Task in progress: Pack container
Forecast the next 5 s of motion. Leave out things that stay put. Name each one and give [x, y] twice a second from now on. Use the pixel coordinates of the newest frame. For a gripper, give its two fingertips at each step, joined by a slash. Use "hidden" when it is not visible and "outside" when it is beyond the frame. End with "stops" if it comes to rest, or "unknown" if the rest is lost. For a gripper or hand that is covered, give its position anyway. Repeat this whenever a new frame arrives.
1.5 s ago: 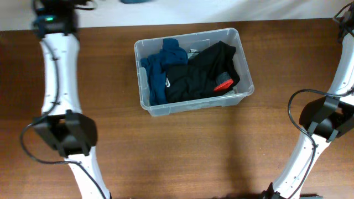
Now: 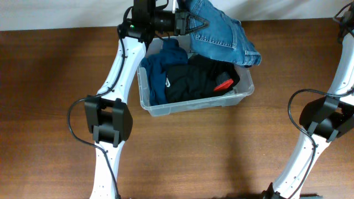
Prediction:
folded blue jeans: [220, 34] [215, 48] [210, 61] [202, 69] [192, 72] [187, 71] [181, 70] stops
clear plastic bin: [194, 72] [194, 72] [194, 72] [189, 73] [181, 74] [177, 74] [171, 72] stops
left gripper: [208, 23]/[206, 25] [199, 41]/[196, 43] [189, 59]/[186, 60] [177, 71]/[174, 70] [167, 73]/[164, 72] [162, 71]/[158, 70] [153, 61]/[145, 59] [173, 56]/[160, 53] [175, 54]/[162, 52] [175, 52]/[162, 49] [160, 35]/[138, 30]

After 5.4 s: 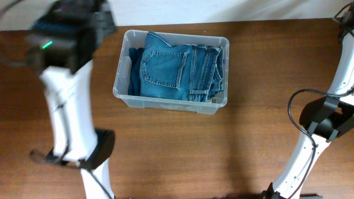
left gripper: [111, 28]/[72, 19] [1, 31]/[0, 50] outside outside outside [6, 62]/[0, 81] [10, 35]/[0, 53] [9, 58]/[0, 77] [15, 98]/[0, 117] [24, 121]/[0, 140] [38, 119]/[1, 137]

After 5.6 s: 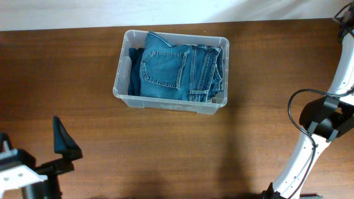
left gripper: [55, 116]/[3, 133] [70, 118]/[23, 132] [76, 121]/[34, 135] [82, 119]/[43, 133] [96, 117]/[60, 127] [111, 119]/[75, 122] [113, 119]/[77, 120] [108, 118]/[70, 121] [103, 118]/[68, 125] [109, 123]/[76, 130] [109, 123]/[76, 130]

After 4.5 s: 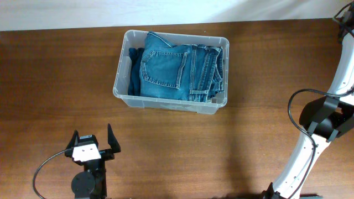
right gripper: outside outside outside outside outside outside outside outside outside [312, 78]/[351, 92] [287, 89]/[323, 95]

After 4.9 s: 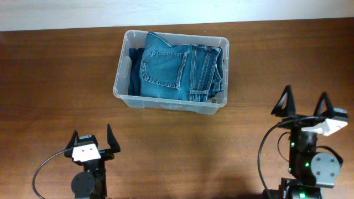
right gripper: [289, 85]/[325, 92] [280, 103]/[317, 106] [278, 109]/[315, 111] [271, 112]/[305, 114] [263, 114]/[295, 117] [258, 116]/[289, 119] stops

